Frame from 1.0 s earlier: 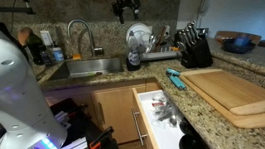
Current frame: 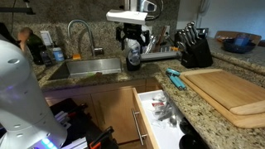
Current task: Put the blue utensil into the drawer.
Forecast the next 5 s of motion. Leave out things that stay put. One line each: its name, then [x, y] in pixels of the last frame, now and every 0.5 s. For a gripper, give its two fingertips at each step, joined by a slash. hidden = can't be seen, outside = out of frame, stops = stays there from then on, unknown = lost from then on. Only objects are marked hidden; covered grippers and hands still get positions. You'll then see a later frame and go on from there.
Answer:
gripper: [141, 53]/[125, 50] [158, 63]/[136, 63] [188, 65]/[160, 68] [202, 68]/[176, 72] [199, 70]/[176, 73] [193, 75]/[176, 79] [182, 81]/[167, 82] [183, 81]/[168, 82] [185, 84]/[170, 85] [186, 85]/[171, 86] [179, 86]/[165, 86]

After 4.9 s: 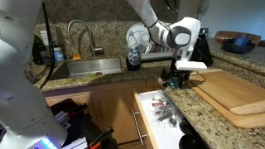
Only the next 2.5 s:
blue-handled can opener: [171, 79] [171, 79] [171, 78] [164, 85] [154, 94] [148, 101]
gripper: [179, 86]/[165, 86] [179, 86]/[166, 86] [179, 85]/[171, 85] [177, 77]/[169, 76] [175, 66]/[167, 63] [183, 68]/[170, 61]

